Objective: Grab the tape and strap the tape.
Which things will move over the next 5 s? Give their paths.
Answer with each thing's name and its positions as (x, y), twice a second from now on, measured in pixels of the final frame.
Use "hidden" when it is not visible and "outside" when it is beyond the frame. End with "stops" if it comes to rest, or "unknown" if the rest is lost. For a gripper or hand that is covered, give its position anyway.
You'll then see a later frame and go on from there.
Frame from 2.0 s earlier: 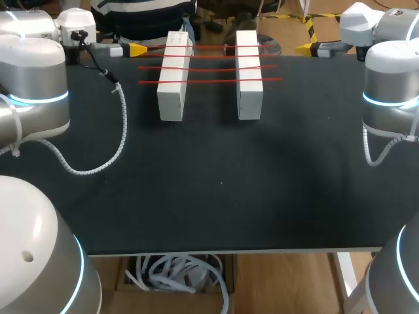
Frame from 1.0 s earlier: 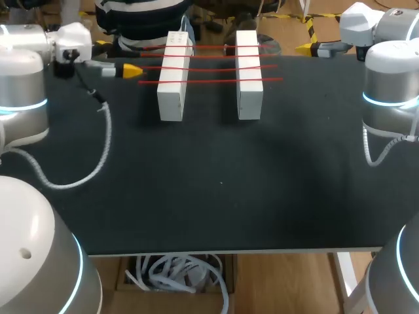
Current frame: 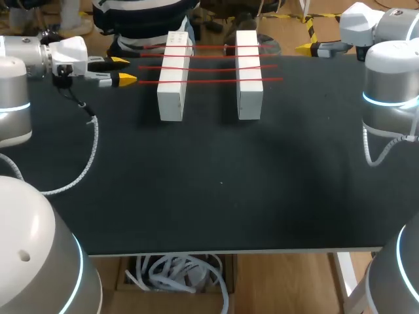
robot's left gripper: (127, 70) (133, 76) (136, 78) (137, 81) (139, 80) (139, 80) (139, 81) (139, 81) (139, 82) (139, 78) (139, 55)

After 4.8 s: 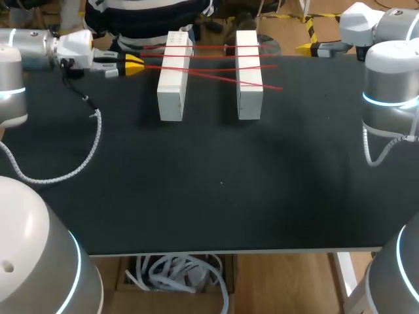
red cable tie: (211, 77) (214, 70) (218, 63) (222, 60) (238, 54) (263, 43) (271, 41) (273, 38) (278, 40) stops
robot's left gripper: (139, 65) (143, 50) (152, 48) (155, 45) (175, 40) (196, 27) (203, 27) (206, 27) stops

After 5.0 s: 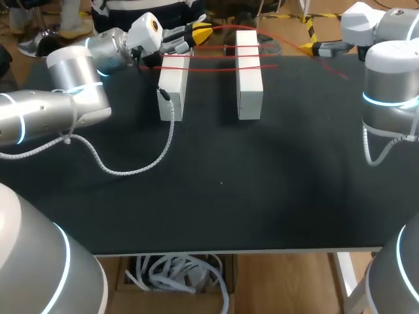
robot's right gripper: (318, 34) (322, 25) (317, 34) (319, 34) (322, 33) (318, 46) (321, 42) (320, 38) (328, 41) stops

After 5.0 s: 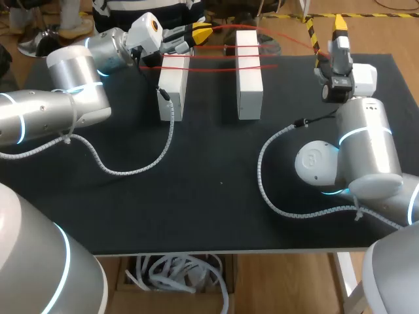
red cable tie: (281, 36) (282, 34) (284, 33) (285, 31) (285, 29) (285, 27) (285, 25) (285, 25) (286, 22) (288, 18) (289, 16)
robot's left gripper: (207, 29) (207, 29) (207, 29) (207, 29) (207, 29) (207, 29) (207, 29) (207, 33) (210, 29) (218, 24) (220, 20)

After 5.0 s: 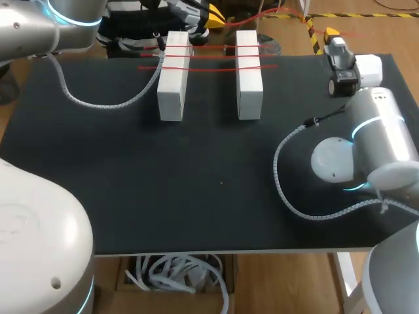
red cable tie: (289, 16) (289, 15) (289, 14) (288, 15) (287, 16) (291, 29) (295, 41) (298, 40) (297, 39) (295, 39) (292, 39)
robot's left gripper: (220, 20) (226, 20) (231, 13) (235, 19) (237, 22) stops
robot's right gripper: (328, 35) (329, 35) (329, 35) (329, 35) (329, 35) (328, 35) (342, 30) (345, 22) (343, 18) (338, 18) (333, 19)

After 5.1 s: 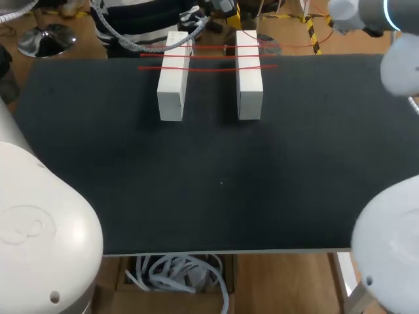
red cable tie: (292, 39) (291, 39) (291, 39) (290, 38) (288, 44) (285, 47) (278, 49) (270, 49) (265, 48) (262, 47) (260, 47)
robot's right gripper: (331, 20) (327, 17) (325, 17) (321, 13) (316, 23) (307, 26) (299, 26) (288, 26) (284, 25) (280, 24) (278, 25)

